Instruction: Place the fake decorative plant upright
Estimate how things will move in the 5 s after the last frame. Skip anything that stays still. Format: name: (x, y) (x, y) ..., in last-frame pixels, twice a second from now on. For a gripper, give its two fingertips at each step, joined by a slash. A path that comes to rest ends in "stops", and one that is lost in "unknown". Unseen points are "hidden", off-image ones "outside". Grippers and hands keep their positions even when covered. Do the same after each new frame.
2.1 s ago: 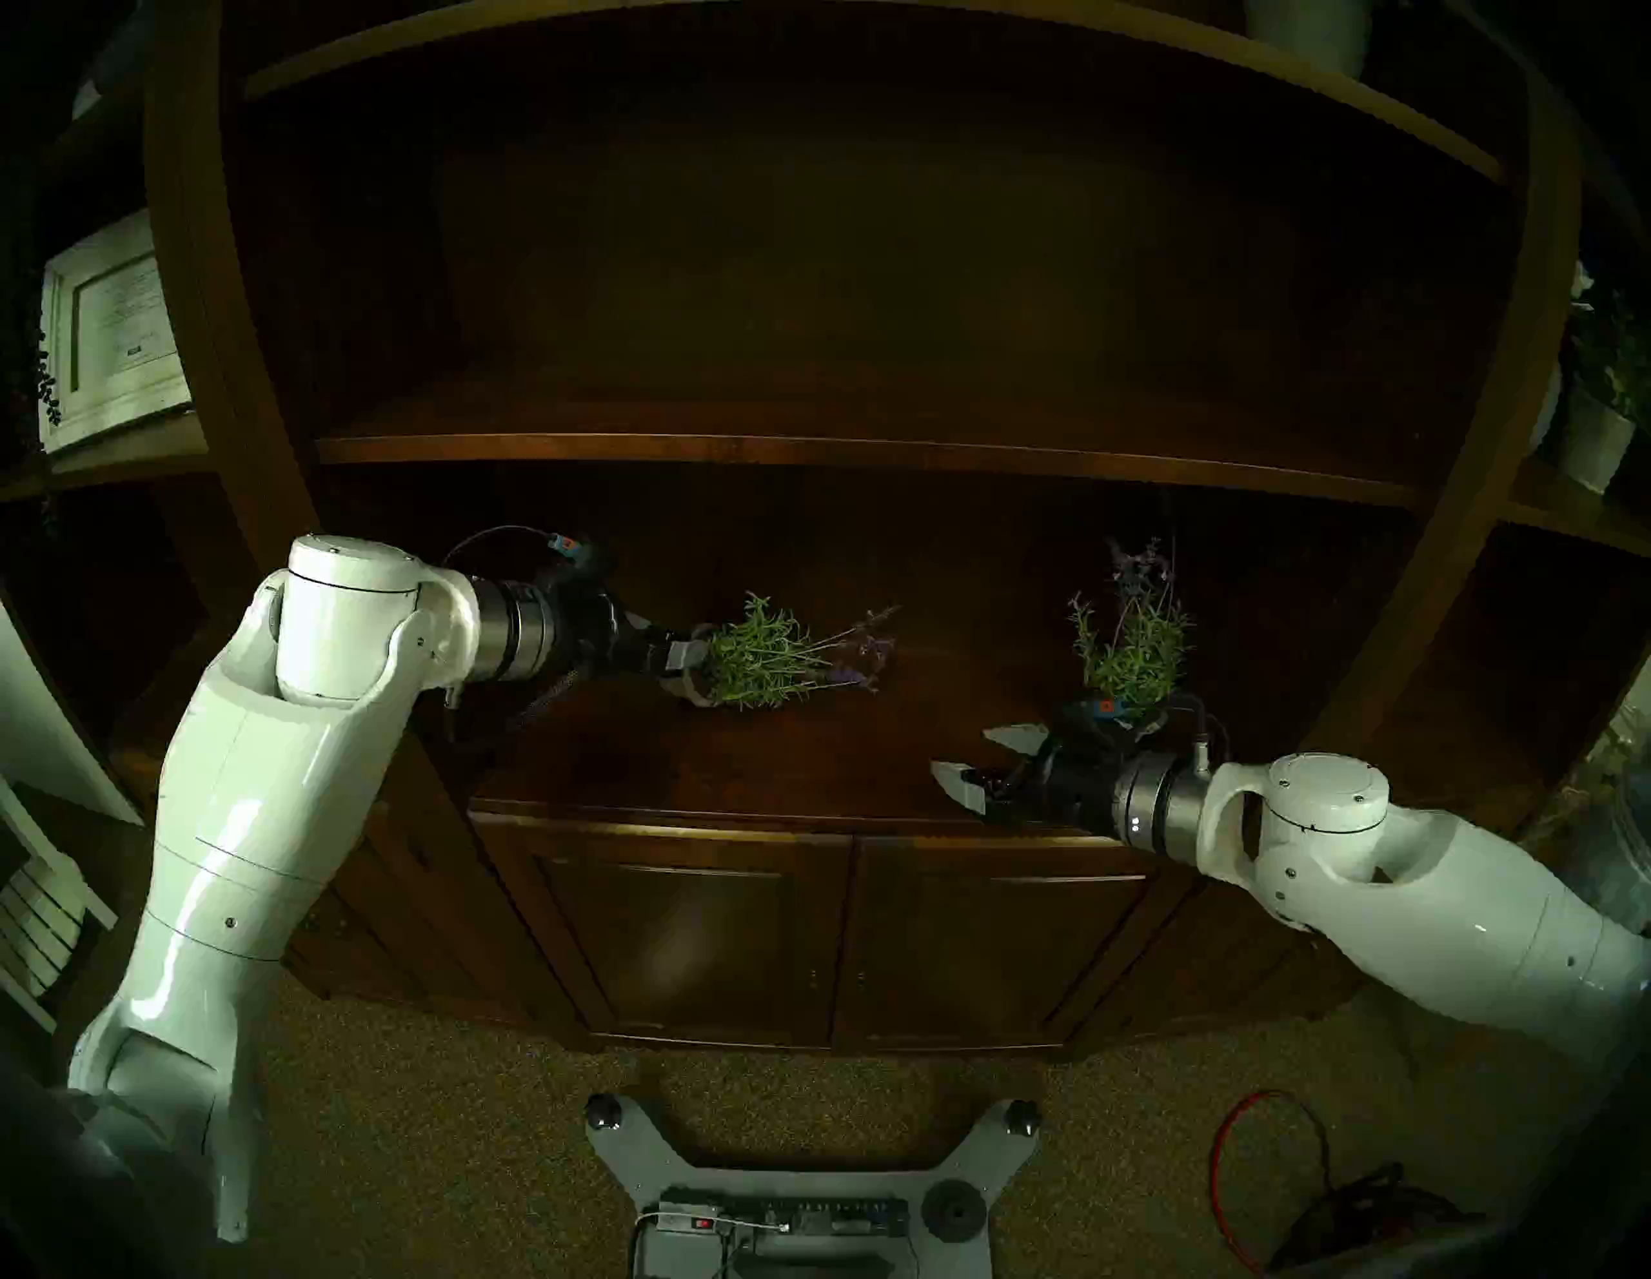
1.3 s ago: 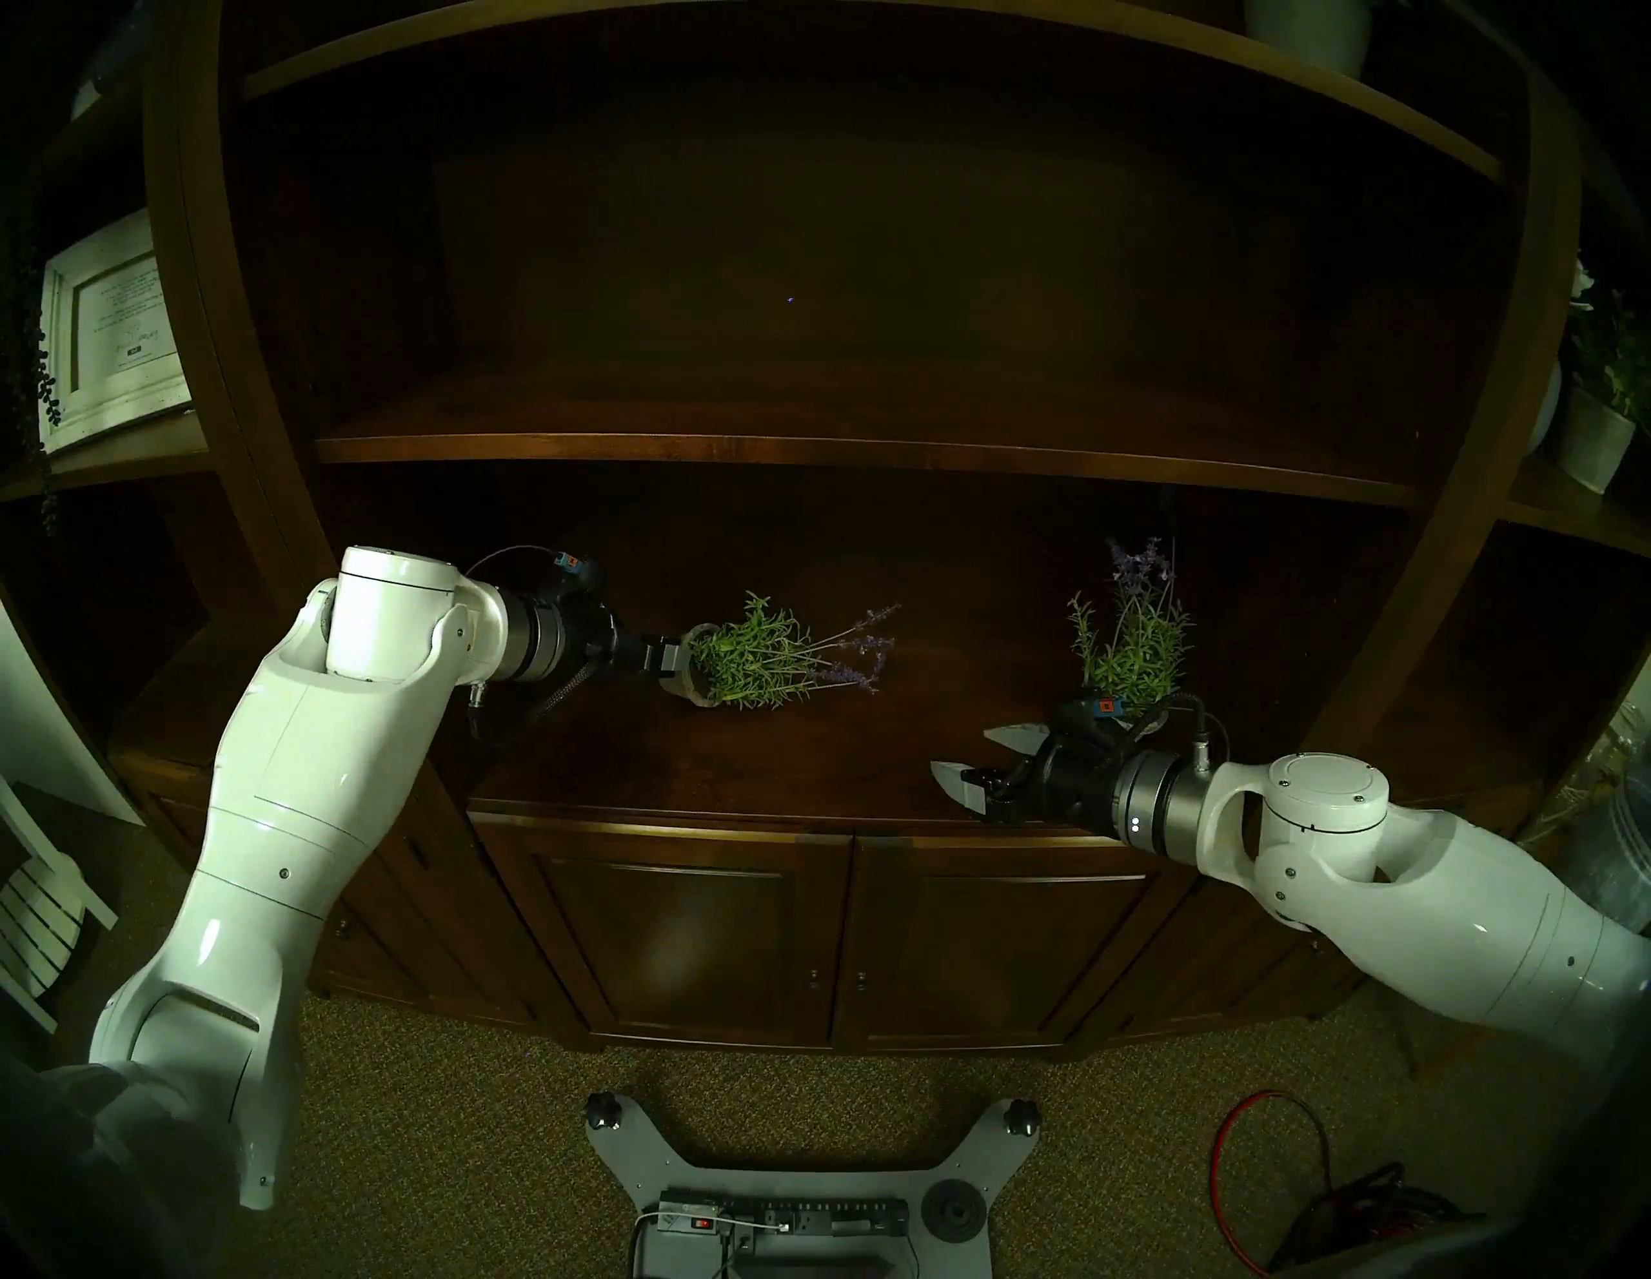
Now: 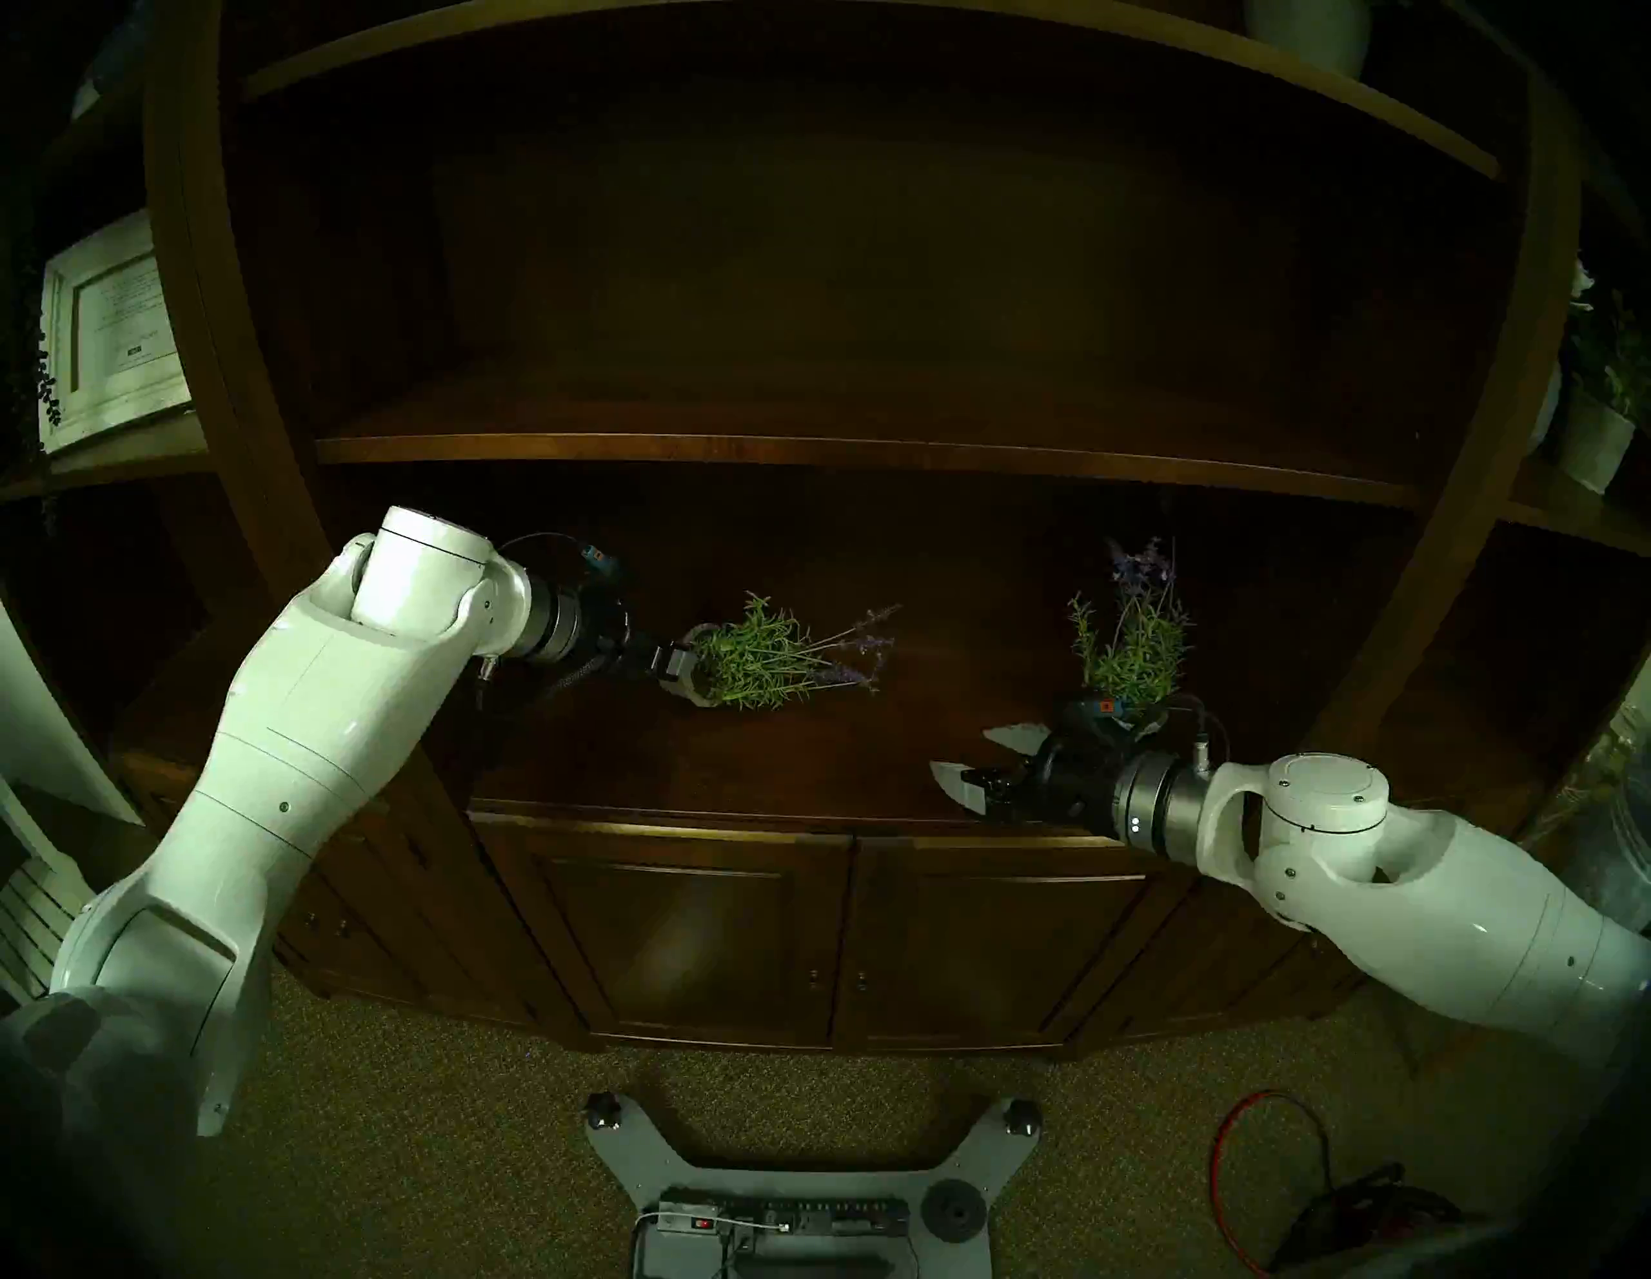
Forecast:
robot's left gripper: (621, 635)/(673, 656) (612, 628)/(666, 648) (621, 636)/(676, 654) (626, 633)/(681, 649) (624, 631)/(681, 644) (612, 641)/(669, 649) (598, 655)/(654, 659) (594, 661)/(650, 663) (598, 663)/(654, 671) (627, 667)/(681, 683) (628, 681)/(682, 698)

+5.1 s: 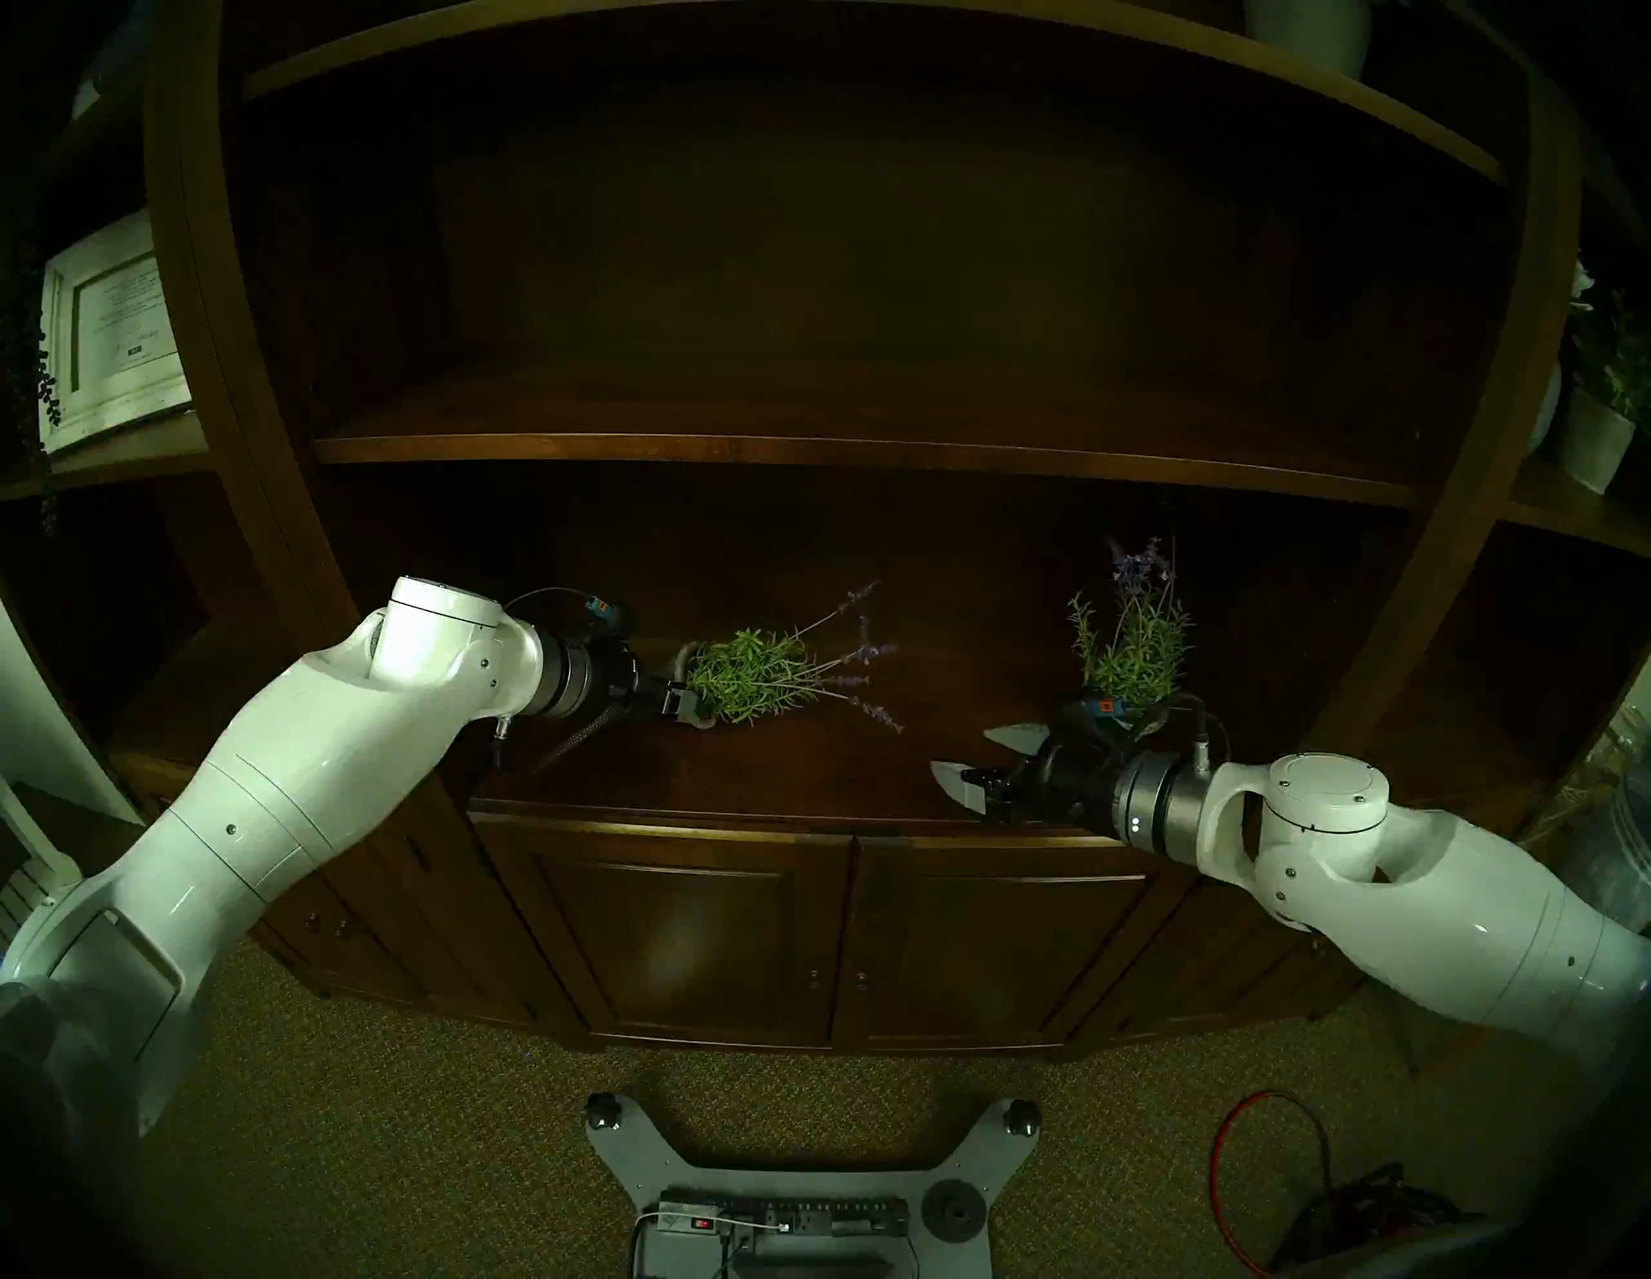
potted fake lavender plant: (756, 676) (771, 676) (807, 678) (839, 676) stops
robot's left gripper: (633, 682)/(679, 696) (658, 684)/(693, 694) (694, 683)/(730, 693) (724, 681)/(760, 686) (727, 678)/(762, 676) (720, 697)/(754, 692) (727, 693)/(759, 683) (736, 717)/(767, 704) stops

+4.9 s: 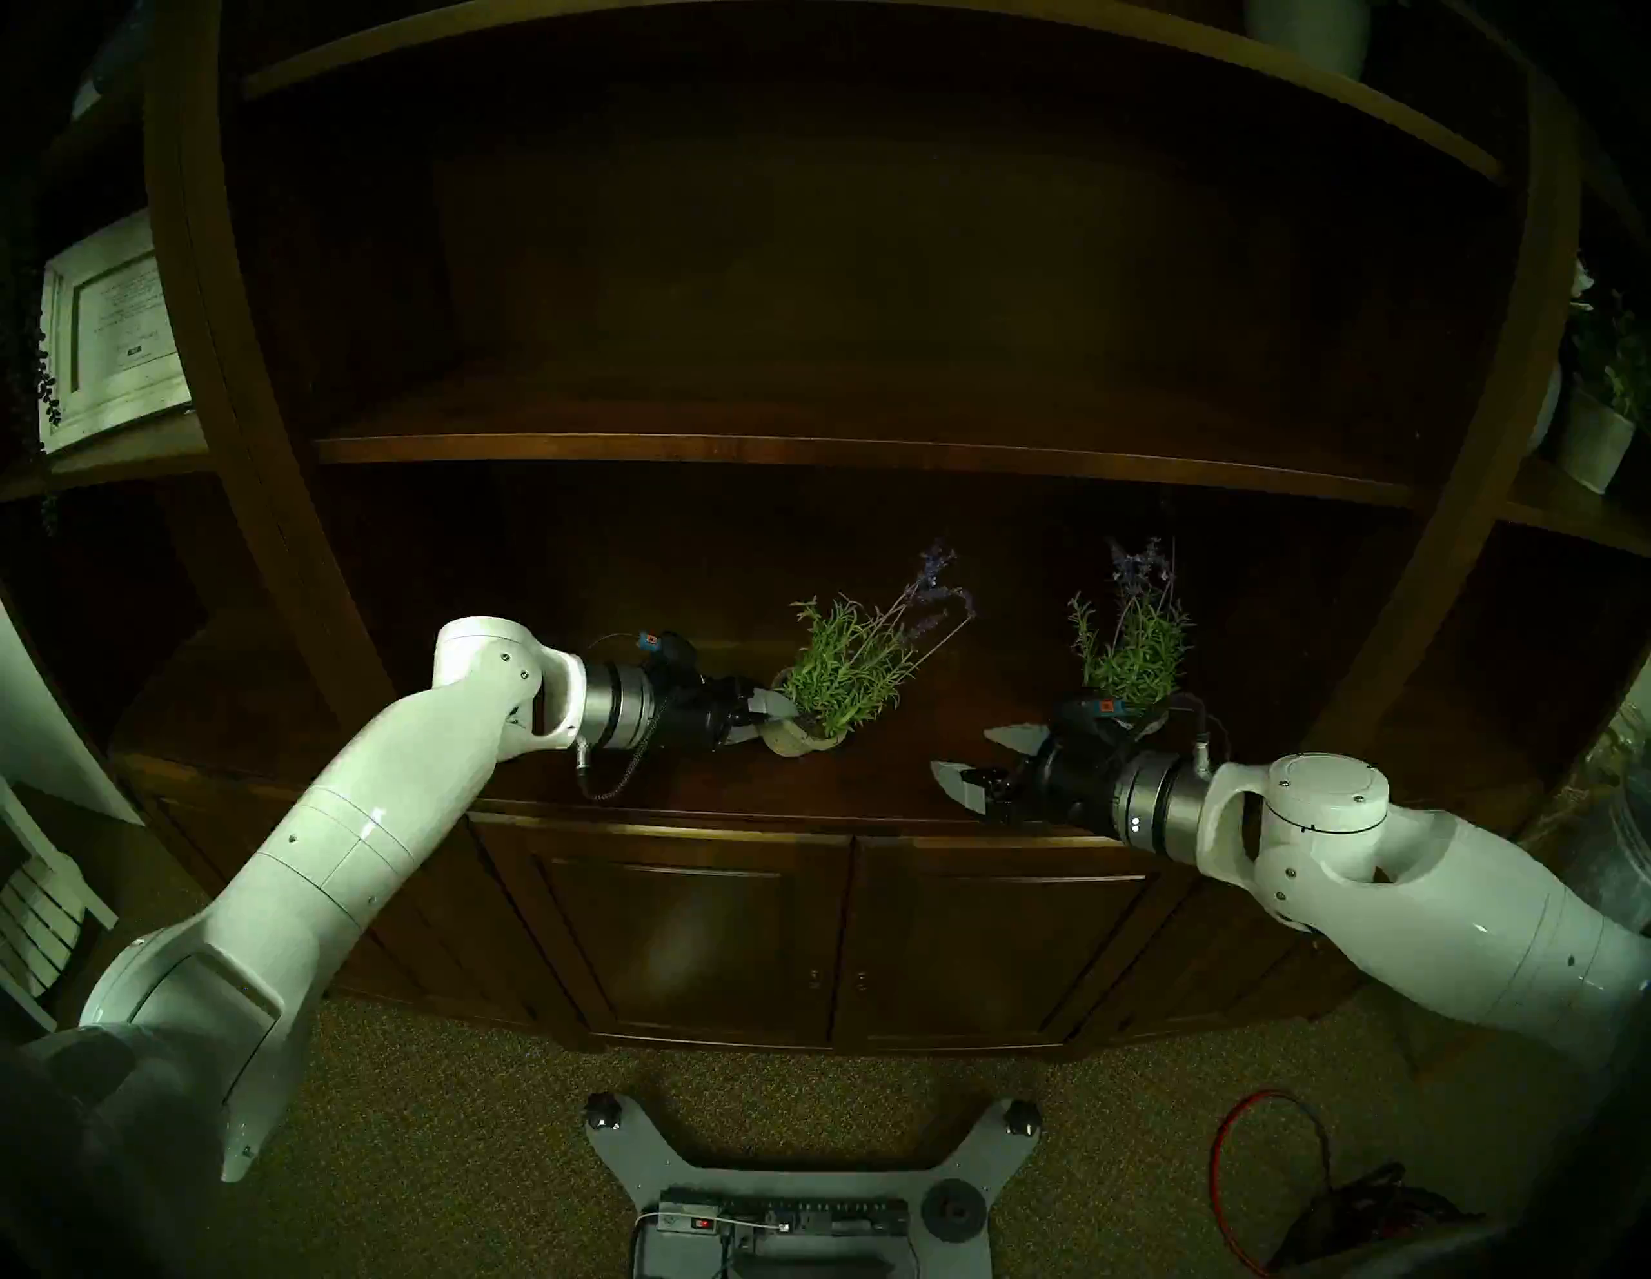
potted fake lavender plant: (849, 670) (843, 676) (831, 670) (822, 664) (802, 663) (789, 668) (779, 676) stops
robot's left gripper: (740, 726)/(766, 711) (732, 732)/(763, 715) (726, 730)/(758, 714) (720, 727)/(756, 710) (712, 730)/(751, 714) (702, 741)/(742, 726) (701, 749)/(741, 736) (695, 751)/(739, 740) (687, 753)/(731, 743) (679, 744)/(724, 731) (682, 737)/(728, 723)

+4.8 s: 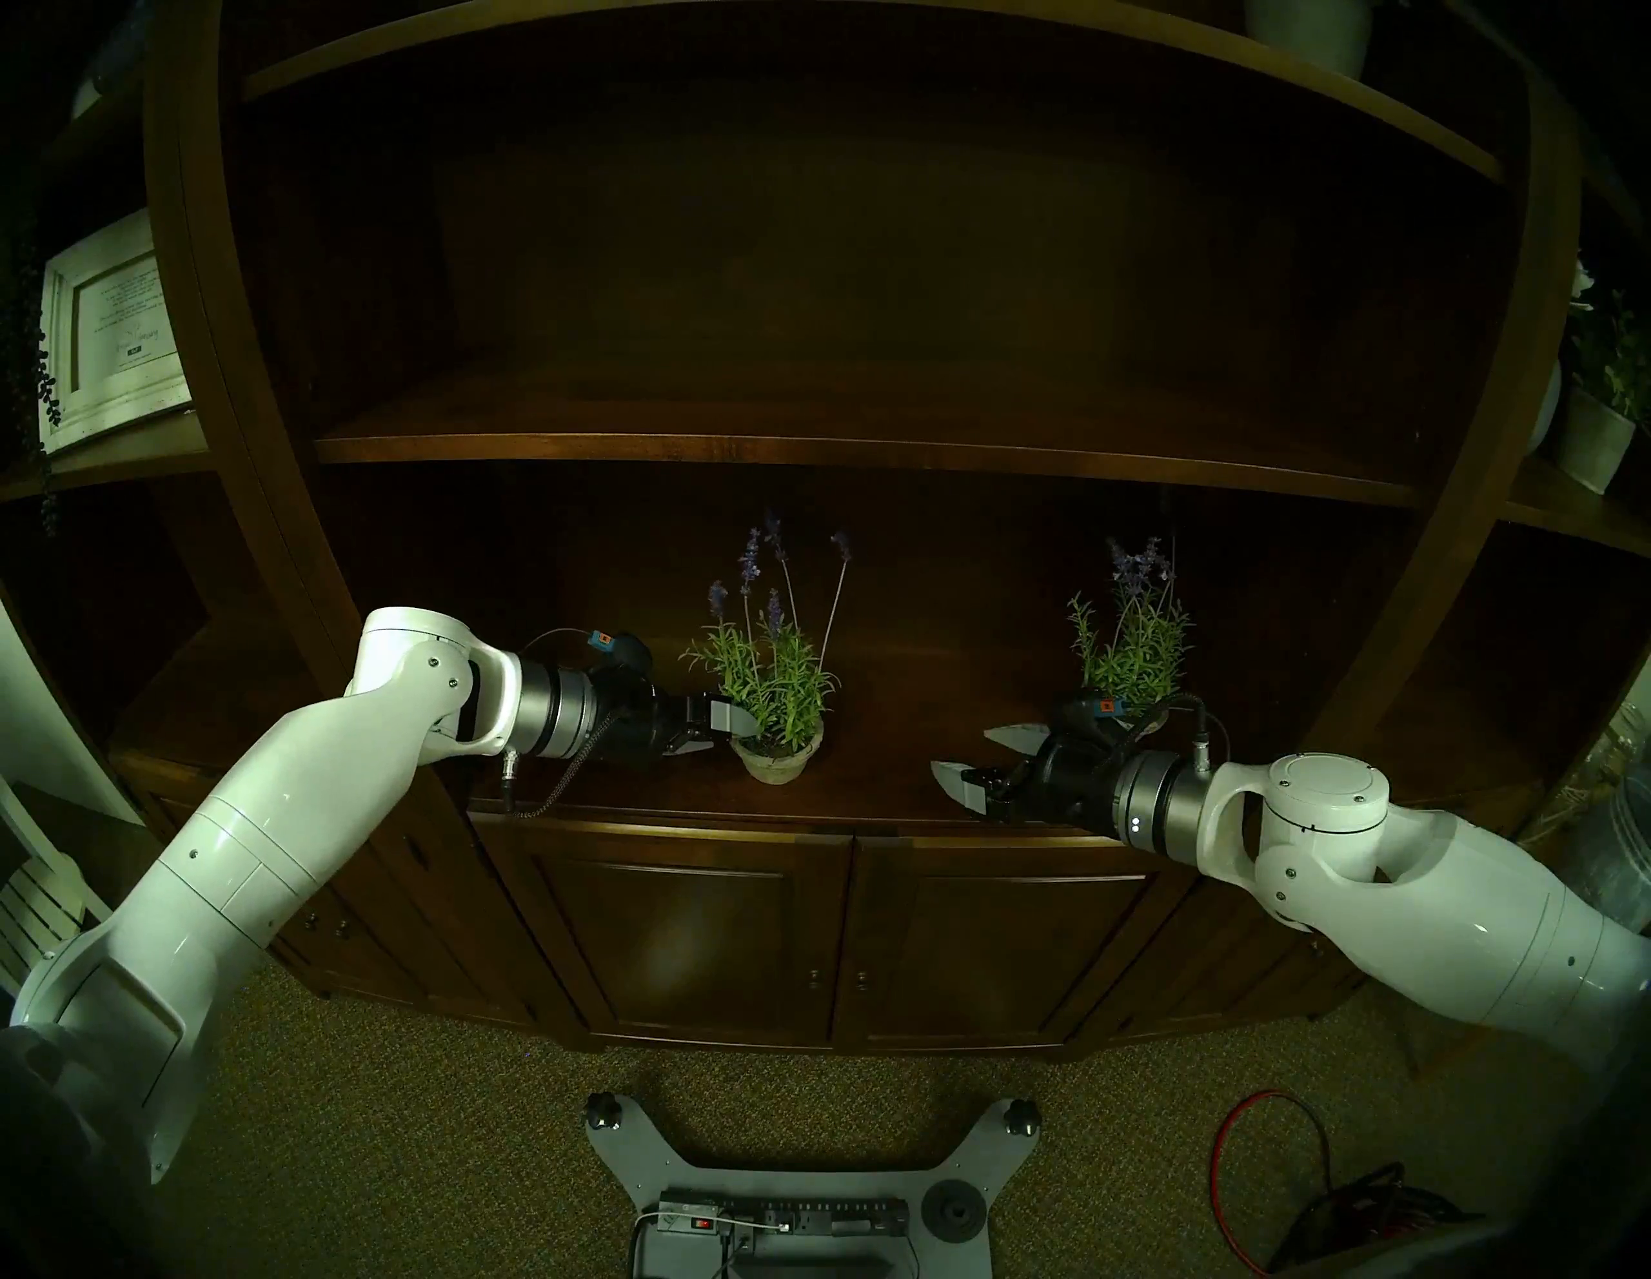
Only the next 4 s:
robot's left gripper: (682, 737)/(728, 724) (681, 752)/(727, 740) (656, 776)/(703, 772) (609, 875)/(662, 900) (552, 882)/(605, 928) (613, 811)/(664, 875) (652, 828)/(700, 906) (619, 806)/(668, 878) (608, 795)/(661, 862)

